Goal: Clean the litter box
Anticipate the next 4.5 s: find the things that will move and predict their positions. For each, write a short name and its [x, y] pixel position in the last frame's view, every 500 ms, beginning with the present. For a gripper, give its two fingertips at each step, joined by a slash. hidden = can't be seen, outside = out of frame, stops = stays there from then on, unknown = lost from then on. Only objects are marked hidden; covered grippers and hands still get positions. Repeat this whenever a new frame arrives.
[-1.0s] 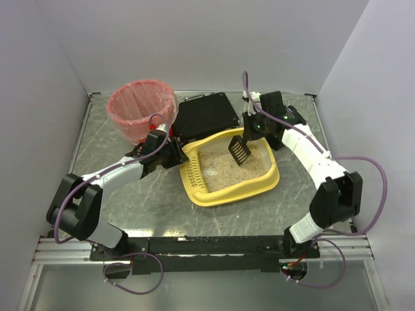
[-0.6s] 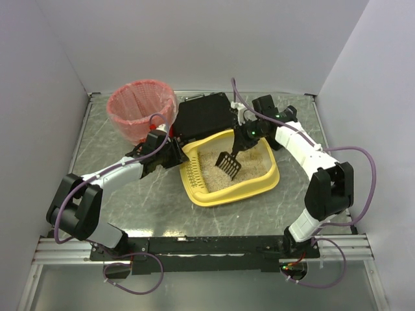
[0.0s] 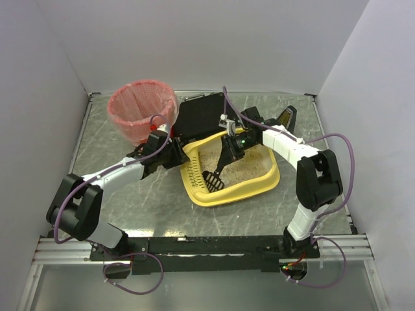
black slotted litter scoop: [216, 176] [218, 172] [222, 166] [231, 152] [238, 142] [241, 143] [246, 152] [236, 161] [233, 168] [235, 170]
robot's left gripper: [181, 163]/[189, 160] [181, 163]/[189, 160] [181, 164]/[189, 161] [181, 164]/[189, 161] [176, 168]/[189, 164] [173, 172]/[188, 167] [170, 173]/[189, 167] [168, 174]/[187, 167] [159, 172]/[178, 164] [132, 174]/[152, 162]
robot's right gripper: [218, 166]/[219, 166] [218, 164]/[219, 164] [231, 149]/[233, 150] [243, 138]/[245, 139] [250, 133]/[252, 134] [259, 136]/[260, 137] [259, 145]/[261, 146] [241, 152]/[243, 153] [247, 136]/[266, 144] [294, 149]/[318, 161]

